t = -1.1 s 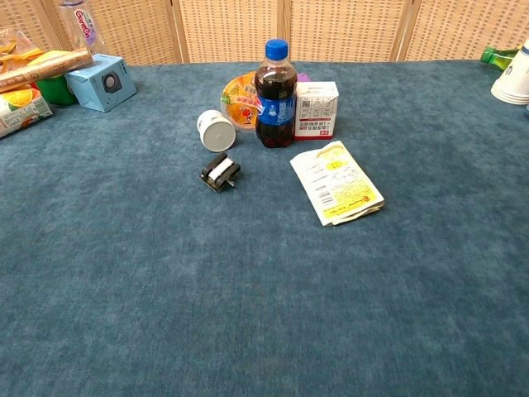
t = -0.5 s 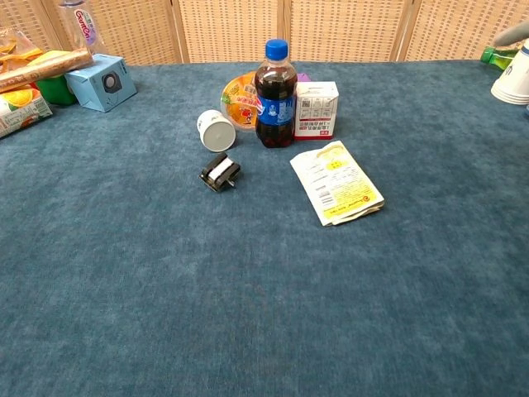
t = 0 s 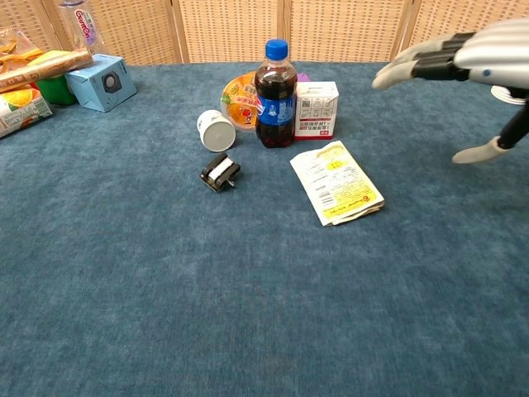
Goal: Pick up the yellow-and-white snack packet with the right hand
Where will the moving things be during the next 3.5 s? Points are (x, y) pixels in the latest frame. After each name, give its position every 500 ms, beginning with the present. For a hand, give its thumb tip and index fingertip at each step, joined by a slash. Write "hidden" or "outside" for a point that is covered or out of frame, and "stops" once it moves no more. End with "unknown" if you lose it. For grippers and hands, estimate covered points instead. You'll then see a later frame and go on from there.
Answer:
yellow-and-white snack packet: (336, 183) (336, 183) (336, 183) (336, 183) (343, 187) (370, 195) (376, 164) (383, 101)
right robot hand: (454, 159)/(374, 85) (410, 174)/(317, 136) (396, 179)/(305, 152) (382, 185)/(295, 167) (369, 194)/(298, 184) (352, 186)/(318, 190) (365, 148)/(349, 149) (374, 80)/(357, 87)

